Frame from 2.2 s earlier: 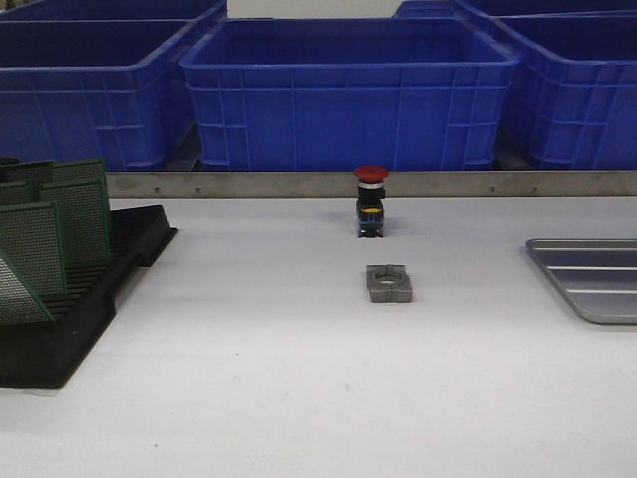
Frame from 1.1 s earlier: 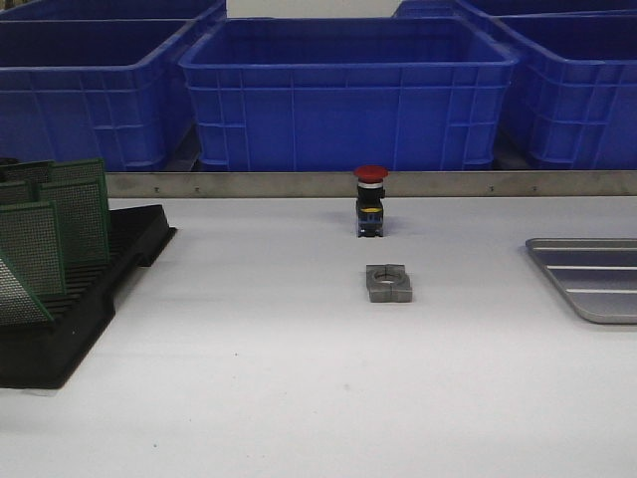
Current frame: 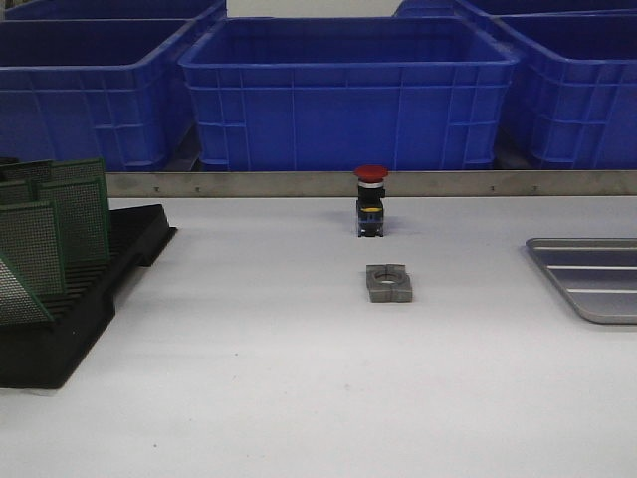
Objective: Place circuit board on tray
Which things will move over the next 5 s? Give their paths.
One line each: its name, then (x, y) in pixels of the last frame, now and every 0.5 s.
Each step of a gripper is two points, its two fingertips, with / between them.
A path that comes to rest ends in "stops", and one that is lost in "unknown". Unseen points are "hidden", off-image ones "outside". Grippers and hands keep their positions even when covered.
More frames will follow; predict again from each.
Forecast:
green perforated circuit board: (6, 285) (4, 276) (2, 267) (46, 188) (197, 166) (286, 187) (295, 185) (297, 183) (297, 182) (297, 181) (351, 179)
robot's left gripper: outside outside outside outside (215, 121)/(214, 122) (284, 150)/(283, 151) (288, 145)/(288, 145) (289, 143)/(289, 144) (289, 143)/(289, 144) (290, 143)/(289, 143) (294, 100)/(286, 126)
robot's right gripper: outside outside outside outside outside outside outside outside (414, 173)/(454, 142) (333, 191)/(347, 181) (345, 189)/(346, 188)

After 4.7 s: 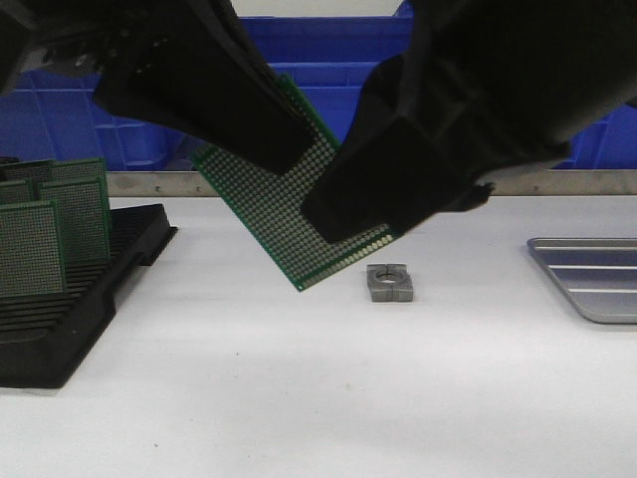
green perforated circuit board: (296, 182) (388, 176) (634, 166) (616, 223) (605, 254) (598, 268) stops
green perforated circuit board: (27, 250) (27, 250) (27, 250) (27, 250) (27, 250) (27, 250) (27, 250) (27, 250) (27, 250) (27, 247) (48, 171)
robot's left gripper: (289, 138)/(288, 141) (279, 88)/(265, 120) (242, 74)/(231, 102) (242, 74)/(231, 102) (241, 74)/(230, 102) (90, 89)/(76, 122) outside (6, 162)/outside (19, 222)/(10, 254) (8, 247)/(6, 252) (20, 157)/(19, 158)
robot's right gripper: (338, 194)/(344, 189) (407, 187)/(408, 186) outside (630, 248)/(631, 248) (610, 236)/outside outside outside outside outside outside outside

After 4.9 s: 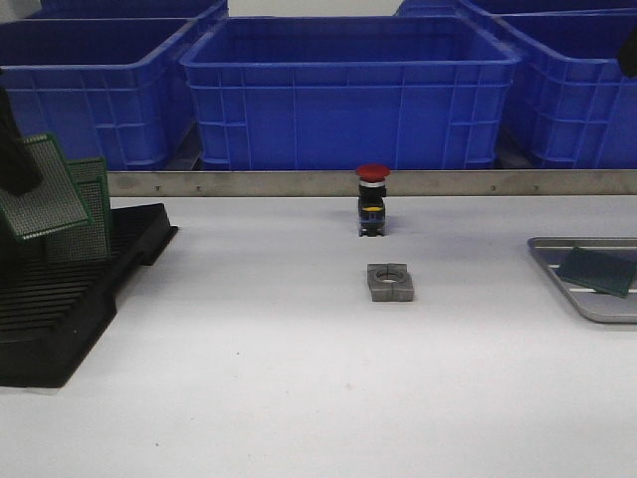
green perforated circuit board: (37, 186) (91, 111) (163, 98) (235, 85) (280, 78) (282, 79) (294, 81) (407, 86) (557, 170) (603, 244) (594, 270)
robot's left gripper: (21, 178)/(20, 179) (82, 105)/(81, 105) (212, 83)/(212, 83) (264, 76)/(264, 77) (265, 75)/(264, 75) (261, 79)/(259, 80) (272, 69)/(259, 80) (231, 55)/(223, 67) (229, 55)/(221, 66) (229, 54)/(221, 66) (215, 46)/(210, 55)
robot's right gripper: outside outside (403, 36)/(445, 29) (297, 97)/(344, 75) (313, 105)/(322, 101) (313, 111)/(318, 108) (312, 104)/(313, 104) (416, 110)/(417, 110) (598, 189)/(599, 190) (625, 261)/(634, 263) (617, 203)/outside

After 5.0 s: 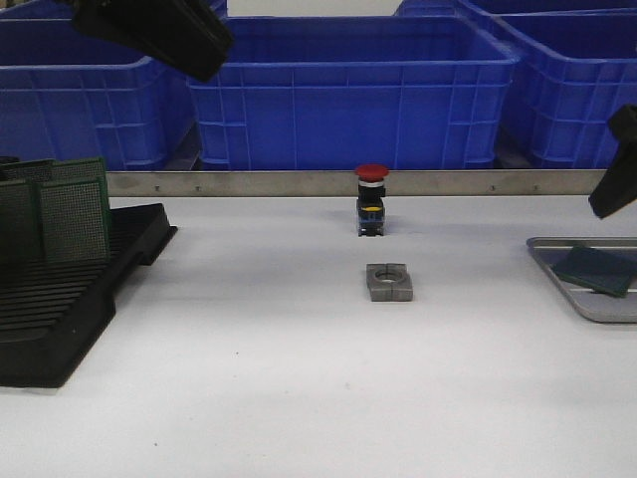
robot's left gripper: (215, 46)/(210, 55) outside outside outside outside outside outside outside outside outside outside
robot's right gripper: (617, 203)/outside outside outside outside outside outside outside outside outside outside outside

